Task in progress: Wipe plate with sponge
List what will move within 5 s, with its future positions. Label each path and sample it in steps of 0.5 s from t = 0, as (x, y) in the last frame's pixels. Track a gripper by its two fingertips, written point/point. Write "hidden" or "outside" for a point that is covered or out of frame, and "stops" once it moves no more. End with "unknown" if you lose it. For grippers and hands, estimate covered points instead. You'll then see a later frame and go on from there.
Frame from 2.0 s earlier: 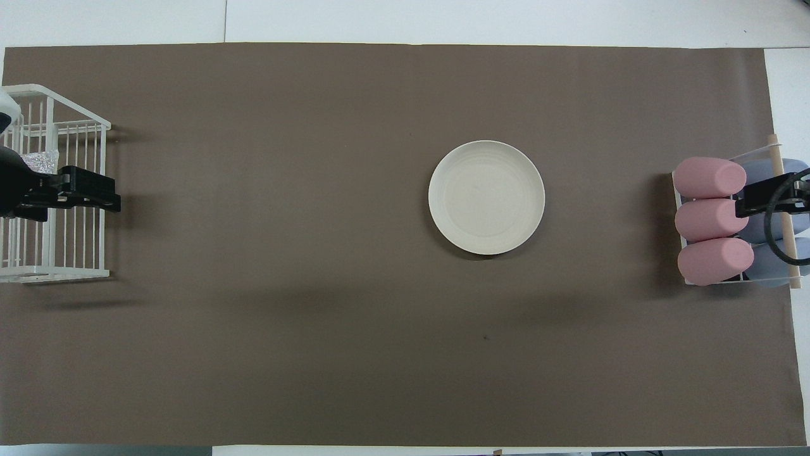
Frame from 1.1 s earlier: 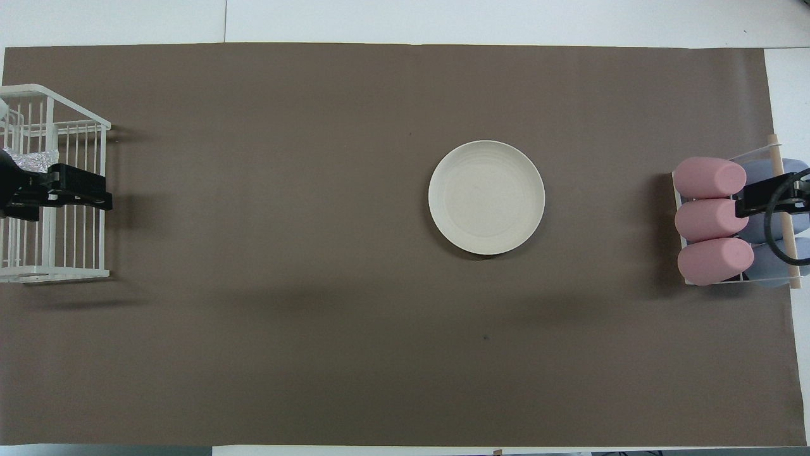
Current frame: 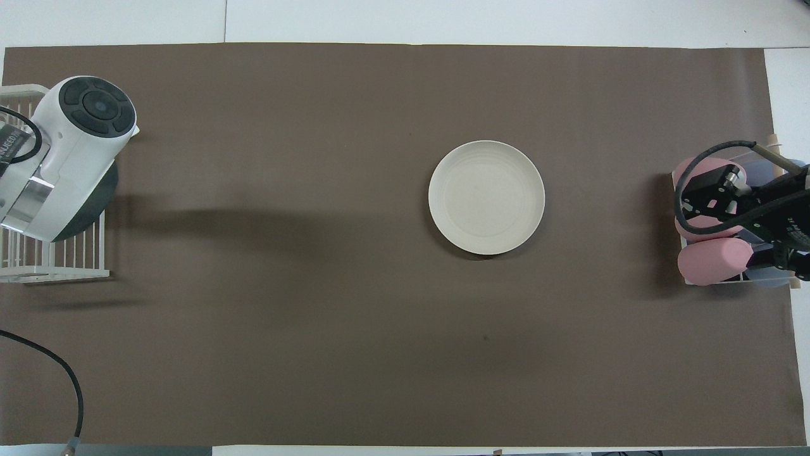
silver mesh sponge: hidden hidden hidden hidden (54, 203) (115, 212) (248, 217) (314, 243) (362, 274) (384, 291) (384, 294)
robot's left gripper: (74, 178)/(4, 169) (63, 173)/outside (32, 167)/(29, 167) (15, 162)/(12, 162) (79, 191)/(77, 191) (131, 190)/(130, 192) (231, 194)/(230, 196) (332, 245)/(332, 246) (349, 274)/(349, 275) (356, 286)/(356, 287) (357, 287)/(357, 287)
robot's right gripper: (754, 255)/(688, 214) (695, 278)/(653, 212) (678, 283)/(651, 211) (678, 283)/(653, 211) (669, 287)/(647, 214) (675, 288)/(655, 214) (645, 296)/(630, 221) (534, 292)/(538, 216) (455, 311)/(460, 239) (422, 318)/(424, 250) (410, 327)/(411, 260)

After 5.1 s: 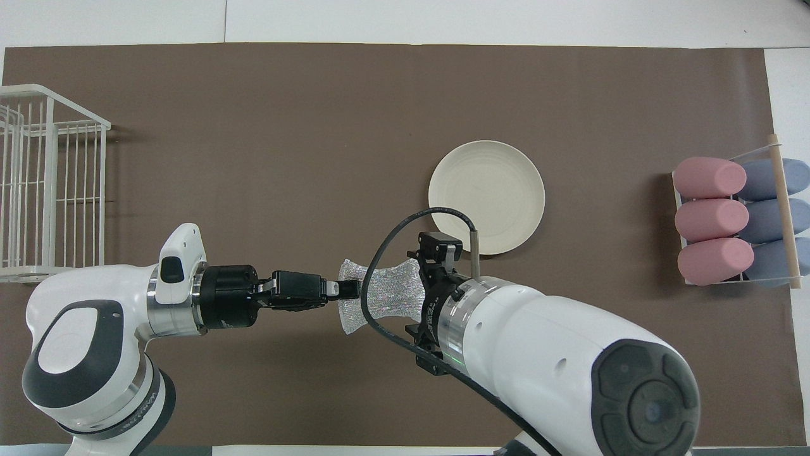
silver mesh sponge: (383, 294) (377, 295) (371, 300) (389, 280) (416, 249) (429, 214) (450, 213) (459, 218) (494, 212) (452, 222) (453, 218)
robot's left gripper: (357, 287)/(357, 287) (356, 287)/(357, 287) (357, 289)/(357, 290) (355, 286)/(356, 293) (340, 282)/(344, 300) (326, 294)/(317, 305) (268, 290)/(246, 301) (209, 293)/(176, 302) (191, 291)/(151, 298) stops
robot's right gripper: (406, 330)/(405, 263) (397, 332)/(395, 271) (389, 308)/(388, 297) (389, 305)/(388, 299) (429, 269)/(428, 263) (442, 218)/(441, 213) (465, 213)/(464, 209) (472, 217)/(471, 213) (513, 204)/(512, 201) (466, 218)/(465, 214) (472, 212)/(471, 208)

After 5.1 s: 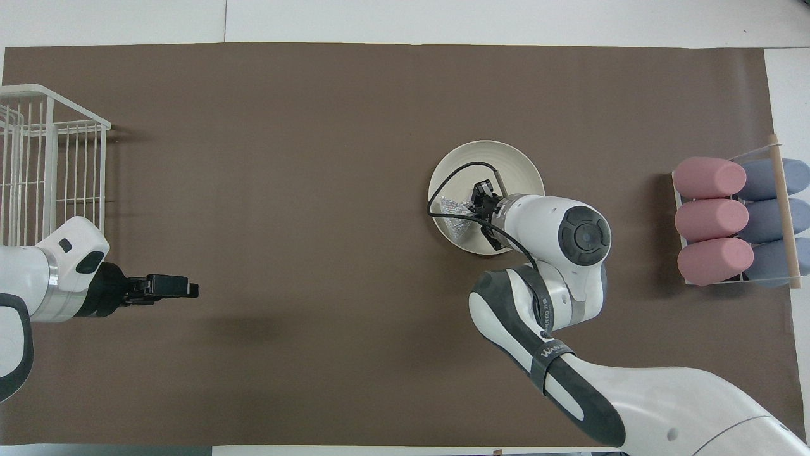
silver mesh sponge: (457, 217) (485, 214) (453, 226) (446, 227) (439, 229) (434, 276) (430, 283) (432, 282) (433, 282) stops
robot's left gripper: (194, 289)/(153, 297) (194, 288)/(153, 295) (194, 286)/(152, 293) (194, 280)/(153, 289) (247, 241)/(220, 263) (314, 234)/(290, 262) (346, 239)/(329, 271) (401, 258)/(380, 288) (439, 259)/(414, 286) (440, 276)/(434, 283) (437, 278)/(436, 280)
robot's right gripper: (487, 207)/(486, 204) (506, 204)/(505, 201) (465, 222)/(463, 219) (457, 216)/(456, 212) (460, 228)/(459, 222) (455, 286)/(454, 280) (458, 283)/(457, 277) (460, 282)/(458, 276) (462, 280)/(460, 274) (462, 280)/(460, 274) (474, 286)/(467, 256)

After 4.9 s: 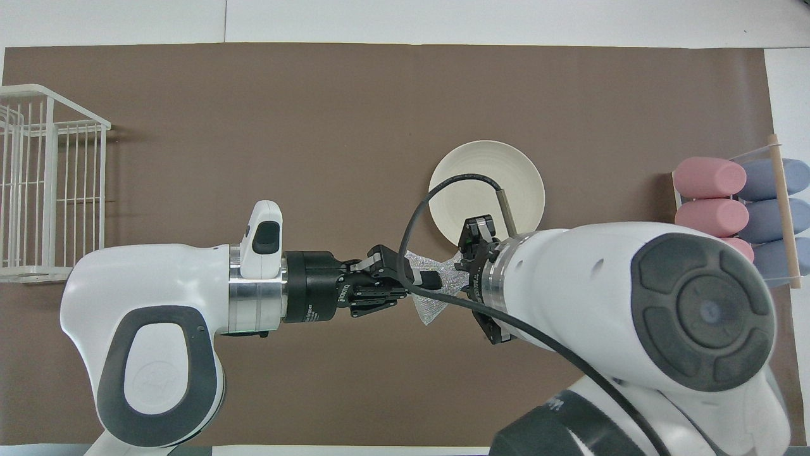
silver mesh sponge: (437, 282) (444, 274) (366, 249) (273, 253) (226, 282) (140, 277) (14, 248) hidden hidden hidden hidden
robot's left gripper: (438, 278)/(436, 280) (406, 259)/(405, 261) (325, 230)/(324, 232) (256, 249)/(255, 251) (220, 283)/(218, 284) (119, 272)/(116, 272) outside outside (11, 198)/(7, 199) (25, 190)/(22, 190) (52, 183)/outside
robot's right gripper: (468, 284)/(464, 263) (546, 278)/(517, 213) (708, 248)/(654, 203) (757, 215)/(694, 203) (802, 181)/(734, 185) (806, 193)/(737, 195) outside/(744, 195) outside/(757, 199) stops

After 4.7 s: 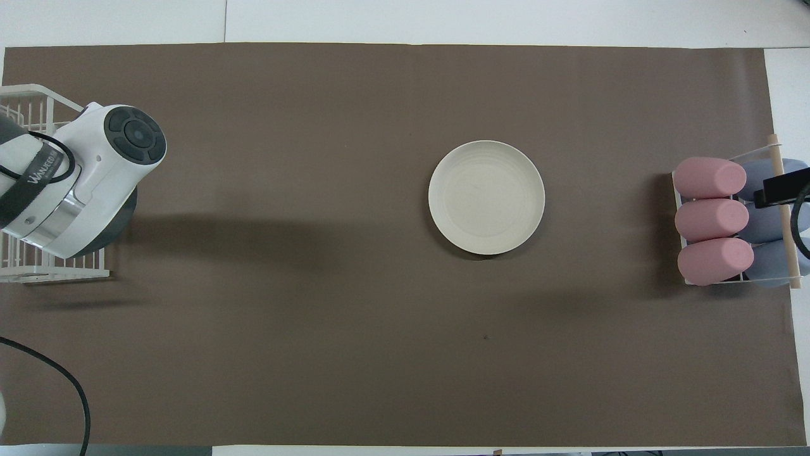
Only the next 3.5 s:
robot's left gripper: (36, 186)/(10, 190) (57, 182)/outside (61, 177)/outside (40, 163)/outside (52, 161)/outside (82, 153)/(23, 179) (77, 176)/(14, 204) (79, 244)/(8, 260)

